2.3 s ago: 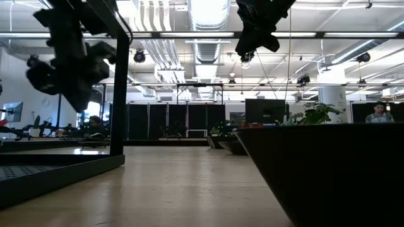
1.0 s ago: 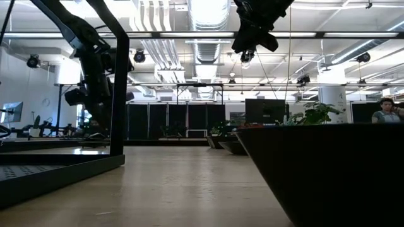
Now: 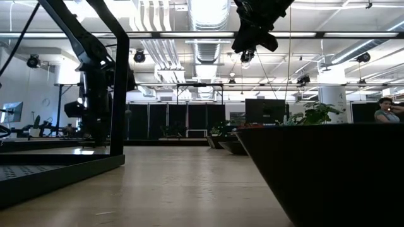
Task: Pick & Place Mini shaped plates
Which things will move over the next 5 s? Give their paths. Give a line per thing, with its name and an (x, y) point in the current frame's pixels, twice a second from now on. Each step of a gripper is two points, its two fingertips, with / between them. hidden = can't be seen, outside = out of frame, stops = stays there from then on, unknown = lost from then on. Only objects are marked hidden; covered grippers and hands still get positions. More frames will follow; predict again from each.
square black mini plate: (94, 144) (93, 134) (90, 122) (82, 99) (68, 65) (20, 51) hidden hidden hidden hidden hidden
robot's left gripper: (95, 143)/(98, 143) (96, 139)/(96, 139) (89, 111)/(89, 111) (81, 93)/(81, 93) (66, 49)/(66, 49) outside outside outside outside outside outside
robot's right gripper: (233, 49)/(235, 52) (233, 49)/(235, 52) (233, 49)/(234, 52) (232, 46)/(233, 49) (232, 46)/(233, 49) (232, 37)/(232, 41) (239, 6)/(237, 12) stops

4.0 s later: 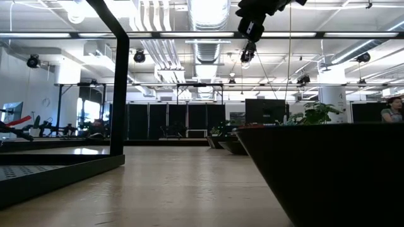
robot's right gripper: (239, 7)/(237, 13) (239, 7)/(237, 13) (239, 7)/(237, 12) (239, 7)/(237, 12) (239, 7)/(237, 12) (239, 7)/(237, 12) (239, 7)/(237, 12) (239, 7)/(237, 13) (240, 6)/(237, 12) (240, 8)/(238, 13) (241, 55)/(240, 58)

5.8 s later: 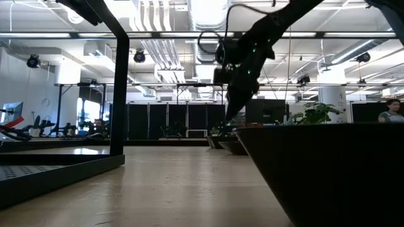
small glossy black bowl: (223, 142) (223, 142) (223, 142) (222, 142) (218, 129) (214, 113) (199, 90) (184, 70) (180, 67) stops
robot's left gripper: (98, 23)/(102, 21) (97, 26)/(102, 25) (98, 27)/(102, 26) (98, 27)/(102, 26) (99, 26)/(103, 25) (100, 26)/(104, 25) (110, 26)/(115, 25) (147, 38)/(151, 35) (159, 61)/(163, 58) (169, 64)/(172, 61) (165, 72)/(168, 69)
robot's right gripper: (226, 121)/(225, 122) (233, 140)/(232, 139) (229, 129)/(229, 129) (231, 139)/(230, 139) (230, 142)/(230, 142) (223, 117)/(223, 117) (201, 83)/(201, 83) (194, 72)/(194, 72) (190, 69)/(190, 69) stops

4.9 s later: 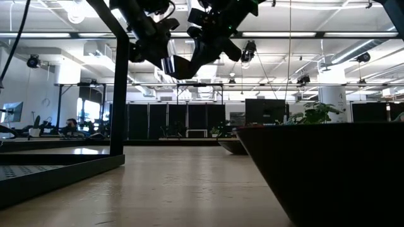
small glossy black bowl: (179, 67) (178, 68) (176, 70) (172, 72) (146, 62) hidden hidden hidden hidden hidden hidden
robot's left gripper: (164, 71)/(167, 69) (166, 72)/(167, 70) (166, 71)/(166, 71) (163, 73)/(163, 73) (139, 63)/(139, 63) (98, 33)/(98, 33) (54, 16)/(54, 16) outside outside outside outside
robot's right gripper: (190, 69)/(190, 69) (189, 69)/(189, 69) (189, 69)/(189, 68) (189, 66)/(187, 63) (205, 51)/(204, 51) (203, 25)/(202, 25) (198, 0)/(198, 0) outside outside outside outside

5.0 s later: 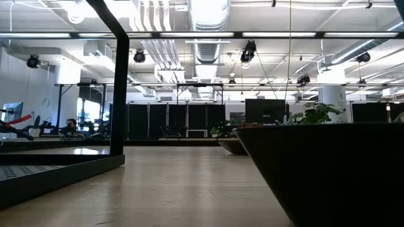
oval black mini dish: (243, 148) (243, 148) (243, 148) (243, 148) (243, 148) (243, 148) (243, 148) (243, 148) (243, 148) (238, 140) (212, 102)
robot's right gripper: outside outside outside outside (235, 16)/(235, 16) (242, 66)/(242, 66) (252, 97)/(254, 99) (257, 126)/(261, 127) (257, 143)/(261, 144) (260, 149)/(262, 150) (242, 129)/(242, 129)

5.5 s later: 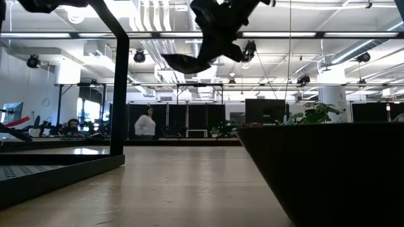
oval black mini dish: (186, 64) (179, 64) (170, 57) (168, 55) (167, 53) (167, 52) (140, 51) (108, 45) (49, 53) (1, 82) hidden
robot's left gripper: (88, 2)/outside (121, 13)/(122, 11) (145, 31)/(146, 30) (154, 43)/(156, 42) (154, 51)/(156, 50) (156, 50)/(156, 50) (152, 51)/(152, 51) (99, 44)/(99, 44) (27, 40)/(27, 40) outside outside
robot's right gripper: (198, 65)/(198, 65) (192, 65)/(192, 65) (184, 58)/(184, 58) (182, 54)/(182, 54) (181, 52)/(181, 52) (181, 52)/(181, 52) (179, 31)/(182, 36) outside/(195, 6) outside stops

